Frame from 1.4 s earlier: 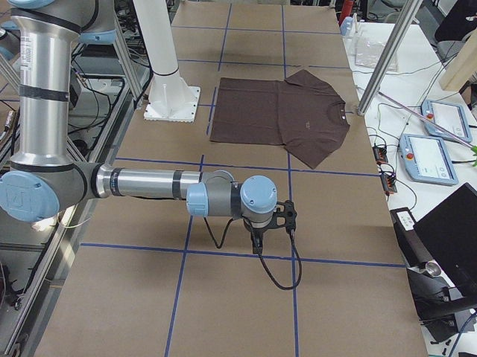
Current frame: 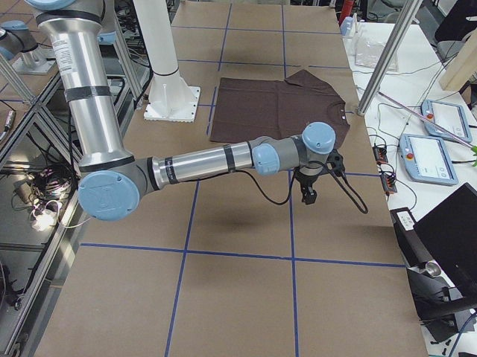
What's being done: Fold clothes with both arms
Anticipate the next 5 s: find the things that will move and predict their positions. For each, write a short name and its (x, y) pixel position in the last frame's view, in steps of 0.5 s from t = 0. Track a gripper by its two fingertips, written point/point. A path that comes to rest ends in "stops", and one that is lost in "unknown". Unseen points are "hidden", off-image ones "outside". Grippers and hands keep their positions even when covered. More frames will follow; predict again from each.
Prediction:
robot's right gripper: (296, 178)/(304, 200) (309, 147)/(314, 166) (316, 142)/(319, 159) (310, 151)/(313, 167) (309, 156)/(311, 170) (309, 158)/(311, 172) (310, 159)/(312, 171) (311, 163)/(312, 166) (312, 164)/(312, 164) (310, 160)/(312, 169) (309, 158)/(312, 173)

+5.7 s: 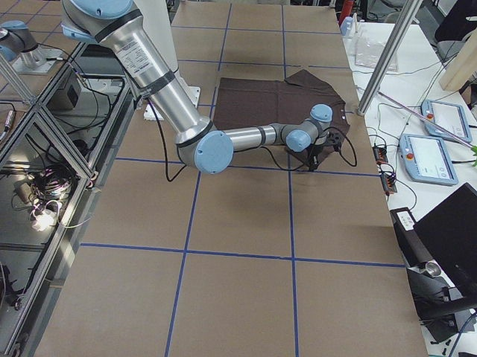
robot's left gripper: outside outside outside outside outside outside/(294, 1) (298, 28)/(297, 35) (303, 54)/(304, 61) (303, 66)/(305, 74) stops
robot's right gripper: (309, 161)/(311, 170) (311, 157)/(312, 161) (316, 142)/(316, 143) (317, 121)/(317, 121) (313, 111)/(314, 114) (309, 105)/(312, 116) (298, 107)/(299, 121) stops

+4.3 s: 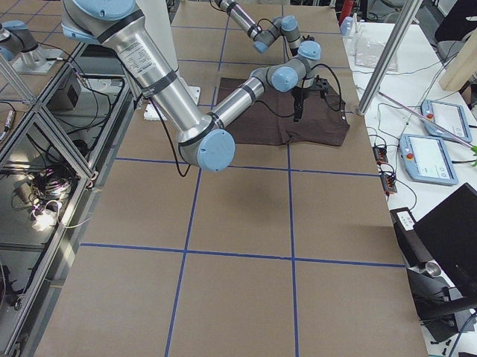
robot's left gripper: (303, 67)/(304, 75) (302, 67)/(303, 75) (302, 68)/(303, 75) (303, 70)/(303, 74) (304, 71)/(304, 72) (306, 71)/(306, 71) (305, 83)/(305, 83) (306, 89)/(306, 89) (306, 90)/(306, 90) (305, 89)/(307, 93) (299, 79)/(302, 86)
robot's right gripper: (295, 106)/(295, 121) (295, 106)/(295, 121) (295, 107)/(295, 122) (295, 108)/(295, 123) (295, 109)/(296, 124) (295, 109)/(296, 123) (295, 109)/(296, 124) (296, 109)/(296, 123) (296, 108)/(296, 123) (296, 108)/(296, 123) (284, 111)/(283, 125)

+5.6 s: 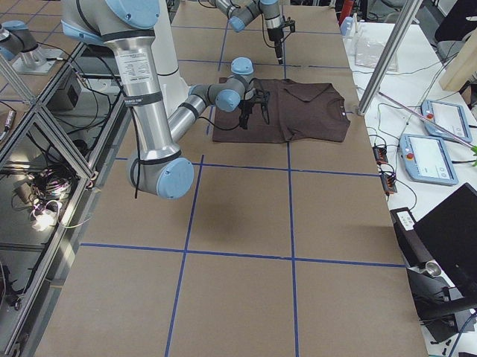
robot's left gripper: (281, 58)/(281, 64) (279, 56)/(279, 62) (279, 56)/(279, 63) (279, 56)/(279, 63) (279, 56)/(279, 63) (279, 56)/(279, 63) (265, 59)/(266, 66) (237, 68)/(241, 74) (224, 74)/(228, 82) (221, 77)/(225, 83) (222, 78)/(224, 82)
robot's right gripper: (249, 114)/(245, 129) (227, 128)/(222, 141) (219, 133)/(214, 146) (218, 133)/(213, 146) (215, 135)/(213, 142) (214, 138)/(214, 139) (214, 131)/(214, 131) (215, 127)/(215, 128) stops

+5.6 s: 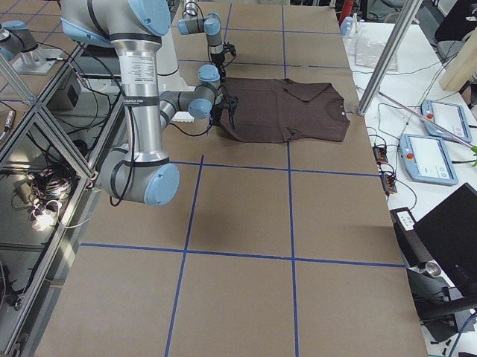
dark brown T-shirt: (280, 110) (278, 109) (272, 108) (258, 105) (254, 104) (261, 105) (267, 105) (273, 105) (276, 106) stops
robot's left gripper: (222, 79)/(223, 82) (221, 78)/(222, 78) (218, 73)/(218, 74) (202, 59)/(202, 60) (199, 56)/(199, 56) (220, 55)/(220, 55) (242, 59)/(242, 60) (261, 61)/(261, 61) (278, 64)/(278, 64) (288, 66)/(288, 66) (292, 68)/(292, 69)
robot's right gripper: (218, 125)/(218, 125) (218, 125)/(218, 125) (213, 123)/(213, 123) (194, 118)/(194, 118) (198, 113)/(198, 114) (223, 112)/(223, 113) (252, 112)/(252, 113) (270, 114)/(270, 115) (290, 121)/(290, 121) (300, 123)/(300, 124) (303, 126)/(303, 126)

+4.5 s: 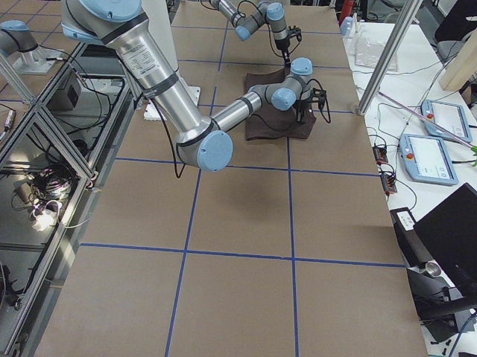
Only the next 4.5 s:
robot's left gripper: (288, 66)/(288, 66) (292, 68)/(292, 68) (293, 70)/(293, 70) stops
robot's right gripper: (300, 123)/(300, 123) (303, 126)/(303, 126) (305, 124)/(305, 124) (306, 122)/(306, 123) (303, 115)/(301, 125) (278, 117)/(275, 133) (257, 126)/(256, 141) (256, 128)/(255, 142) (256, 132)/(256, 139) (255, 135)/(255, 135)

